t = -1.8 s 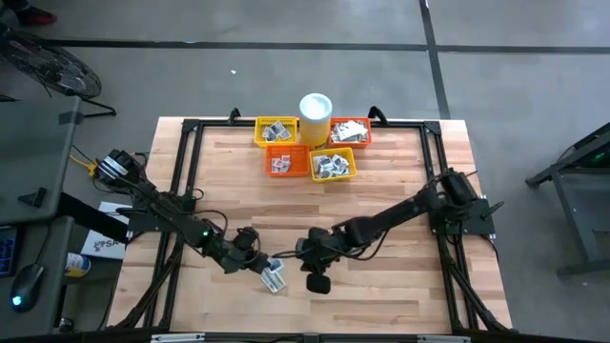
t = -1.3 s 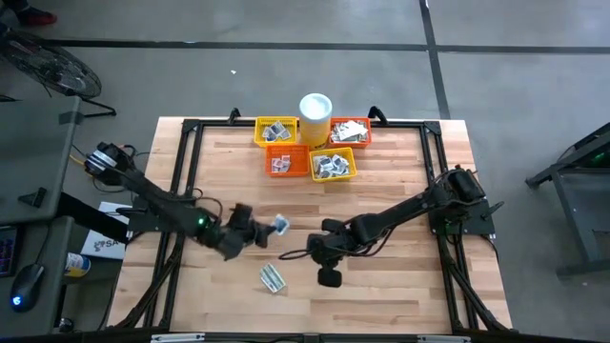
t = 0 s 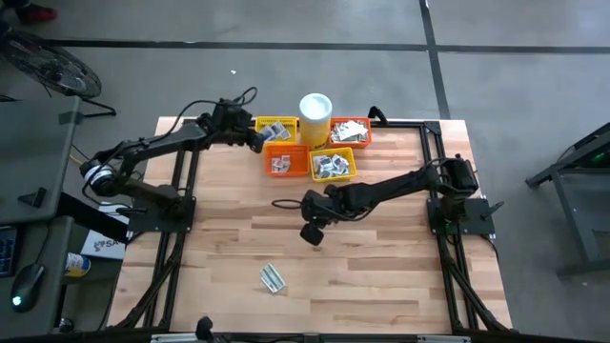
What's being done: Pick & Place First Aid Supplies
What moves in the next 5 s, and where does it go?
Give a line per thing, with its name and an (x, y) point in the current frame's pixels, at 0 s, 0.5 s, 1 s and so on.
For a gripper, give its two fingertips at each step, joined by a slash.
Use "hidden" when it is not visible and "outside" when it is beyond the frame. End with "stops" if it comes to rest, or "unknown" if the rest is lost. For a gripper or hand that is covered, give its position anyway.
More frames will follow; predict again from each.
robot's left gripper: (263, 136)/(263, 136) (266, 130)/(266, 130) (264, 130)/(267, 132) (258, 144)/(262, 147) (250, 169)/(254, 173) (251, 204)/(255, 207) (252, 212)/(256, 216) (259, 213)/(262, 216) (261, 224)/(263, 227) (261, 240)/(263, 243) (264, 253)/(267, 256)
robot's right gripper: (312, 218)/(312, 218) (311, 214)/(311, 214) (311, 214)/(311, 214) (310, 216)/(310, 216) (309, 228)/(309, 228) (311, 242)/(311, 242) (311, 256)/(311, 256) (305, 264)/(305, 264) (294, 277)/(294, 277) (283, 287)/(283, 287) (283, 287)/(283, 287)

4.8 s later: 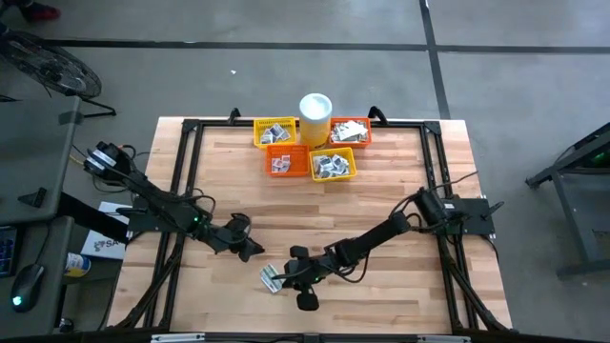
green and white bandage strip: (273, 278) (272, 279) (272, 280) (271, 276) (270, 272) (270, 272) (271, 271) (283, 244) (293, 209) (300, 195) (307, 182)
robot's left gripper: (262, 249)/(264, 251) (265, 257)/(268, 260) (259, 263)/(262, 266) (258, 266)/(262, 269) (261, 266)/(264, 268) (262, 266)/(263, 267) (263, 265)/(263, 265) (273, 244)/(273, 244) (281, 209)/(281, 209) (295, 186)/(295, 186) (297, 182)/(297, 182)
robot's right gripper: (283, 288)/(283, 288) (281, 284)/(281, 284) (281, 286)/(281, 286) (278, 279)/(278, 279) (277, 276)/(277, 276) (276, 275)/(276, 275) (279, 279)/(279, 279) (291, 254)/(291, 254) (305, 202)/(306, 200) (312, 194)/(313, 180) (315, 189)/(316, 182)

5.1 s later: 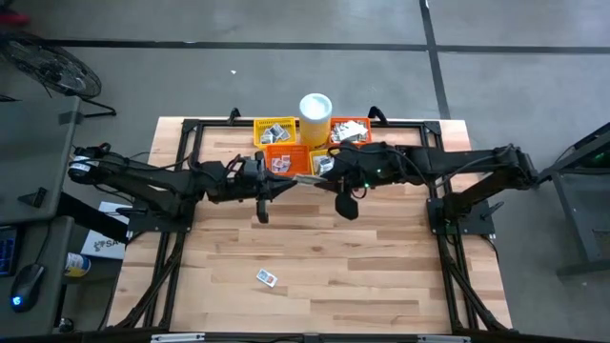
green and white bandage strip: (309, 179) (312, 173) (315, 166) (325, 154) (347, 135) stops
robot's left gripper: (297, 182)/(297, 182) (297, 181)/(297, 181) (296, 177)/(297, 180) (279, 158)/(284, 170) (258, 163)/(263, 174) (253, 168)/(257, 178) (250, 170)/(254, 179) (250, 170)/(254, 179) (250, 171)/(254, 179) (244, 194)/(249, 200) (257, 222)/(259, 231)
robot's right gripper: (316, 186)/(316, 182) (322, 179)/(322, 179) (322, 176)/(322, 176) (343, 155)/(343, 155) (366, 130)/(366, 130) (355, 127)/(355, 127) (353, 132)/(353, 132) (354, 132)/(354, 130) (351, 128)/(355, 122) (350, 126)/(354, 119) (351, 139)/(354, 130)

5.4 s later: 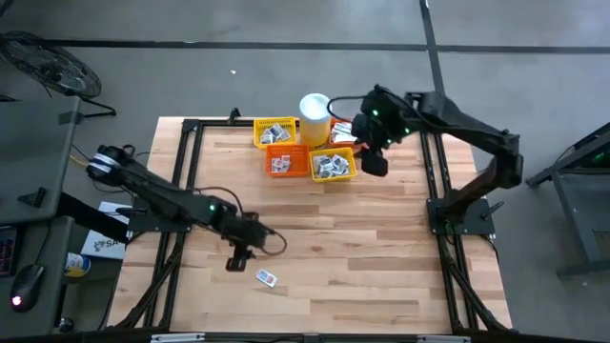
small white packet with red mark: (267, 278) (267, 278) (267, 278) (268, 279) (269, 280) (271, 280) (274, 271) (292, 232) (302, 188) (294, 167) (286, 163)
robot's left gripper: (258, 247)/(255, 257) (264, 263)/(261, 273) (264, 267)/(261, 277) (260, 269)/(257, 279) (258, 272)/(256, 278) (260, 279)/(259, 280) (270, 269)/(270, 269) (290, 233)/(290, 233) (299, 192)/(299, 192) (289, 164)/(289, 164) (280, 159)/(281, 159)
robot's right gripper: (354, 156)/(355, 145) (355, 175)/(355, 163) (355, 186)/(355, 174) (357, 193)/(357, 180) (358, 196)/(357, 183) (358, 196)/(358, 183) (358, 196)/(358, 183) (357, 195)/(357, 182) (356, 192)/(356, 179) (356, 188)/(357, 175) (355, 187)/(357, 174)

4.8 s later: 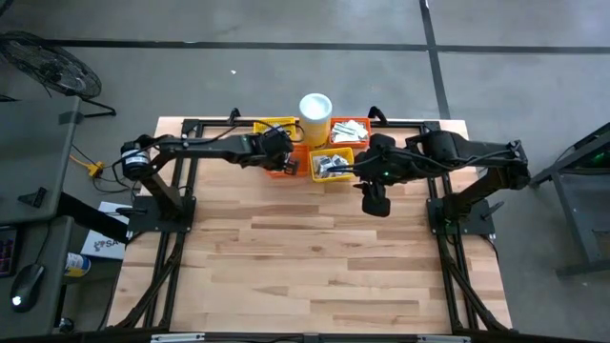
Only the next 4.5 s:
robot's left gripper: (282, 161)/(282, 161) (280, 159)/(283, 159) (281, 159)/(284, 161) (269, 176)/(272, 179) (250, 174)/(252, 177) (235, 167)/(237, 169) (237, 174)/(238, 177) stops
robot's right gripper: (355, 187)/(357, 174) (355, 187)/(357, 174) (364, 191)/(365, 178) (367, 205)/(368, 195) (367, 202)/(367, 195) (377, 194)/(376, 188) (384, 189)/(384, 182) stops

